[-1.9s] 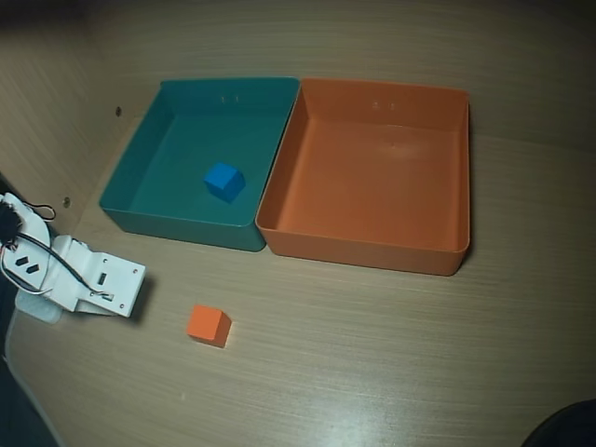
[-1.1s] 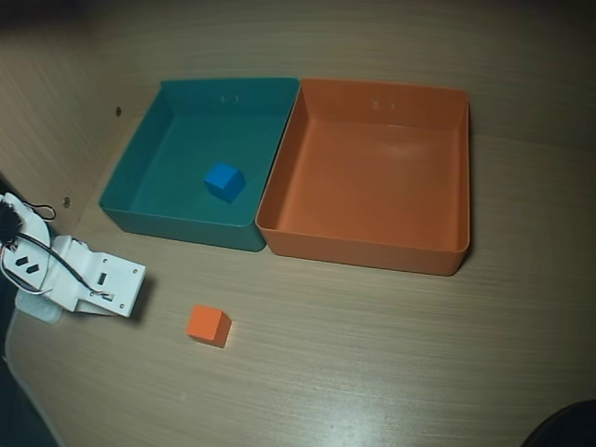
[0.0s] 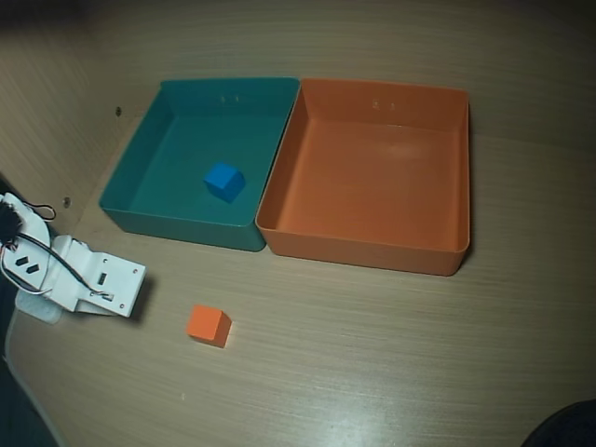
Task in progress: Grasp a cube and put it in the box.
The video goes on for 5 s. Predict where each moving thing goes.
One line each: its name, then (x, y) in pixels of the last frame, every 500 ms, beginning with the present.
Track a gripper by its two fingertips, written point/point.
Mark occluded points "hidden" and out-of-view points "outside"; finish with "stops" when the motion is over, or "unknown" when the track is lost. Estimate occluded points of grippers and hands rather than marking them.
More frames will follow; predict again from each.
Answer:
gripper: (119, 316)/(119, 316) (119, 316)/(119, 316) (119, 316)/(119, 316) (119, 316)/(119, 316) (96, 289)/(96, 289) (93, 282)/(93, 282) (145, 303)/(145, 303) (166, 333)/(166, 333) (180, 335)/(180, 335) (191, 343)/(191, 343) (195, 339)/(198, 327)

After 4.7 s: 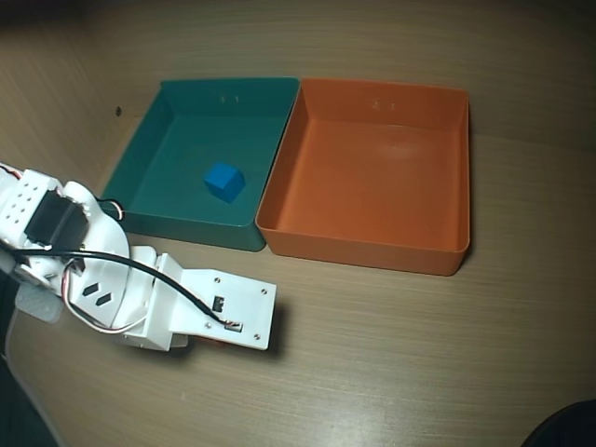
orange cube: (209, 326) (209, 326) (209, 326) (209, 326) hidden hidden hidden hidden (237, 329) (245, 300) (261, 240)
gripper: (191, 343)/(191, 343) (194, 339)/(210, 284) (187, 339)/(213, 255) (202, 345)/(226, 261) (202, 350)/(224, 270) (204, 349)/(225, 270) (208, 352)/(221, 298) (209, 352)/(216, 324) (226, 355)/(234, 324) (239, 347)/(249, 311) (267, 266)/(271, 232)

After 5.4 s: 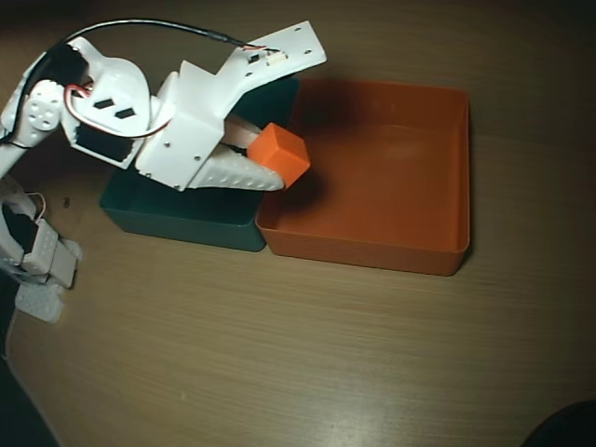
orange cube: (278, 156) (332, 158) (344, 177) (352, 190) stops
gripper: (294, 184)/(289, 157) (343, 183)/(333, 161) (357, 194)/(346, 174) (352, 194)/(326, 143) (351, 194)/(323, 140) (339, 181)/(312, 127) (341, 183)/(319, 139) (342, 183)/(342, 183) (307, 185)/(307, 185) (162, 314)/(162, 314) (118, 315)/(118, 315)

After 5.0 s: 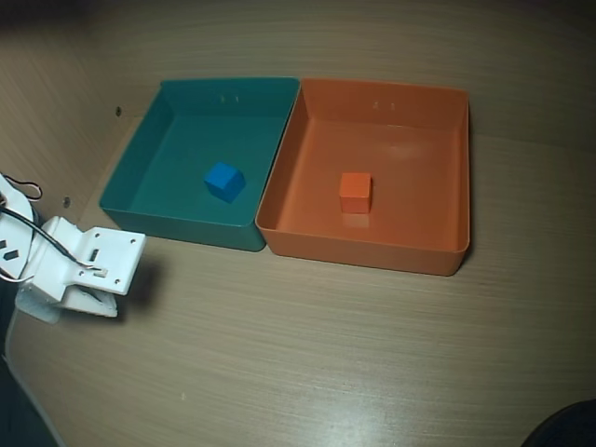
gripper: (118, 315)/(118, 315) (132, 319)/(132, 319) (127, 318)/(127, 318) (122, 317)/(122, 317) stops

